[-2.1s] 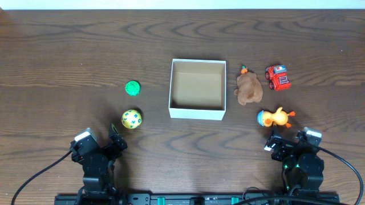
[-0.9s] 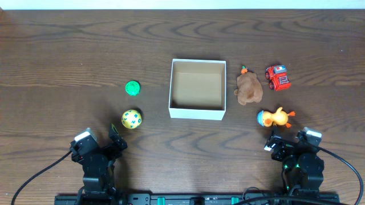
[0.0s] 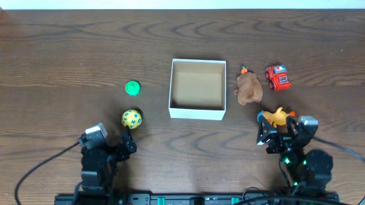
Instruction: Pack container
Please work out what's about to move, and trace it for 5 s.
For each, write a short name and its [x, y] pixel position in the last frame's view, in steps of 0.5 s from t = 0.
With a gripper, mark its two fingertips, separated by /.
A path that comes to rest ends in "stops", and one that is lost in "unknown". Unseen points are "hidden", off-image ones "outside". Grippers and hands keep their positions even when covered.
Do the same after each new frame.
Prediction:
brown capybara plush: [249, 87] [249, 87] [249, 87] [249, 87] [249, 87] [235, 75] [207, 64] [185, 83] stops
robot's left gripper: [100, 135]/[127, 128] [95, 110]/[125, 101] [100, 109]/[129, 102] stops
robot's right gripper: [262, 117]/[287, 118] [264, 74]/[294, 76] [244, 65]/[271, 66] [240, 81]/[262, 85] [242, 82]/[261, 83] [244, 73]/[248, 73] [196, 64]/[201, 64] [177, 76]/[191, 77] [203, 59]/[228, 59] [278, 57]/[307, 64] [268, 77]/[292, 79]

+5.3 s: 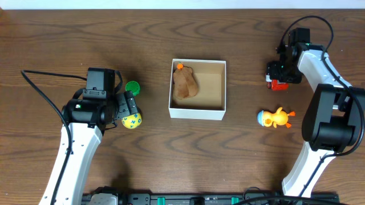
red toy truck: [278, 77] [256, 71] [235, 64] [219, 71] [208, 85] stops
yellow toy duck with blue cap: [275, 118] [275, 118] [275, 118] hidden hidden [275, 118] [275, 118] [272, 112] [251, 104] [218, 98] [209, 102]
robot's right gripper: [268, 78]/[286, 79] [269, 78]/[283, 80] [246, 56]/[263, 57] [201, 75]/[217, 75] [196, 74]/[218, 73] [259, 67]/[287, 74] [265, 102]/[286, 112] [272, 112]/[274, 113] [265, 78]/[265, 78] [208, 76]/[208, 76] [210, 89]/[211, 89]

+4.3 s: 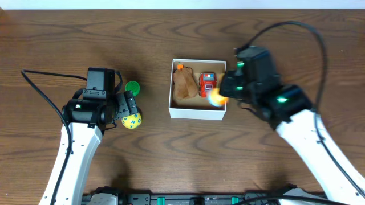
yellow toy duck with blue cap: [222, 96] [213, 100] [205, 104] stops
yellow ball with blue marks: [132, 119] [132, 119] [132, 119] [132, 119] [132, 119] [132, 119] [140, 111] [160, 92] [179, 80] [187, 97] [188, 101]
robot's left gripper: [100, 110]/[129, 103] [100, 110]/[129, 103] [100, 110]/[129, 103] [100, 110]/[129, 103] [102, 101]/[130, 94] [111, 117]/[138, 113] [121, 128]/[139, 125] [125, 111]/[140, 110] [173, 79]/[188, 83] [165, 85]/[192, 92] [176, 88]/[187, 91]
robot's right gripper: [225, 78]/[225, 78] [207, 85]/[207, 85] [203, 85]/[218, 88] [250, 70]/[272, 80] [289, 80]/[313, 100] stops

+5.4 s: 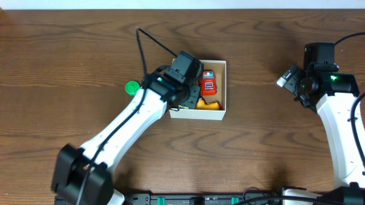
round green ridged toy: [132, 88] [132, 88] [132, 88] [132, 88] [132, 88] [133, 88] [135, 89] hidden hidden hidden [210, 98]
robot's left gripper: [186, 94]/[194, 96] [184, 101]/[192, 103] [148, 76]/[168, 81] [118, 85]/[136, 85] [125, 88]/[141, 88] [127, 91]/[142, 91] [128, 91]/[140, 92] [132, 74]/[146, 76] [195, 76]/[207, 84] [194, 81]/[217, 97] [130, 67]/[163, 75]

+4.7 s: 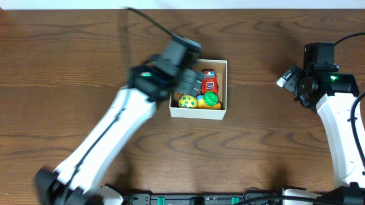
robot's left gripper: [170, 67]/[198, 80] [126, 69]/[160, 76] [124, 60]/[158, 69] [78, 89]/[117, 91] [95, 121]/[127, 124] [99, 127]/[130, 129] [101, 129]/[131, 132] [104, 132]/[133, 134] stops
robot's right gripper: [288, 80]/[313, 100] [288, 80]/[313, 100] [288, 80]/[313, 100] [288, 80]/[313, 100] [288, 81]/[313, 100] [288, 81]/[313, 100] [288, 81]/[313, 100] [288, 81]/[313, 100] [288, 81]/[313, 100] [291, 75]/[317, 93] [280, 115]/[303, 128]

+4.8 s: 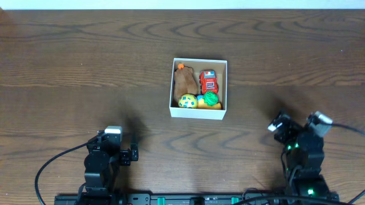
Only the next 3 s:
robot's right gripper: [282, 108]/[306, 123] [281, 118]/[304, 131] stops

